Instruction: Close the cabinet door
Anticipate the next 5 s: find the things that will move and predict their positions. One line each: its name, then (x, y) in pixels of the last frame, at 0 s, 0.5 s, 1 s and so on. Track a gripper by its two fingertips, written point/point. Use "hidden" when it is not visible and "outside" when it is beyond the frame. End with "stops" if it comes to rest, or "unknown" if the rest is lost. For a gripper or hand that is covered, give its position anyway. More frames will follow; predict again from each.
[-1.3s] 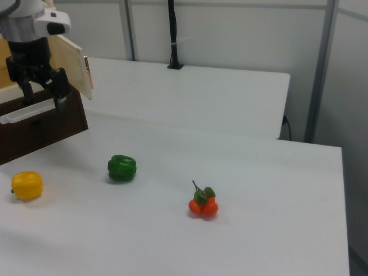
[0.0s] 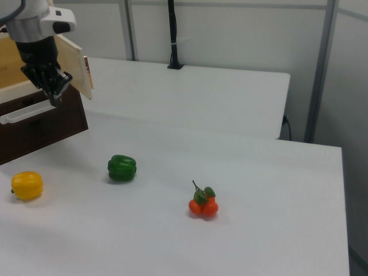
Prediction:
cream cabinet door: (71, 63) (71, 63) (71, 63) (71, 63) (65, 64) (59, 65) (51, 64) (40, 62) (29, 60) (25, 59) (25, 59)
gripper: (58, 105)/(56, 105) (83, 85)/(83, 85) (112, 64)/(112, 63) (118, 68)/(118, 68) (100, 64)/(100, 64) (82, 70)/(81, 70) (58, 79)/(58, 79) (33, 79)/(33, 79) (6, 77)/(6, 77) outside outside

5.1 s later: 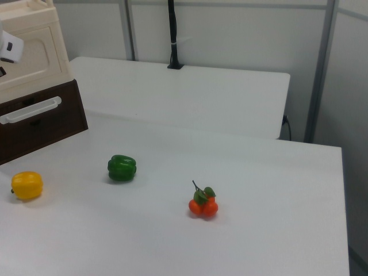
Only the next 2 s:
gripper: outside (6, 79)/(5, 78) (31, 103)/(16, 93) (34, 113)/(11, 101) (51, 109)/(23, 102)

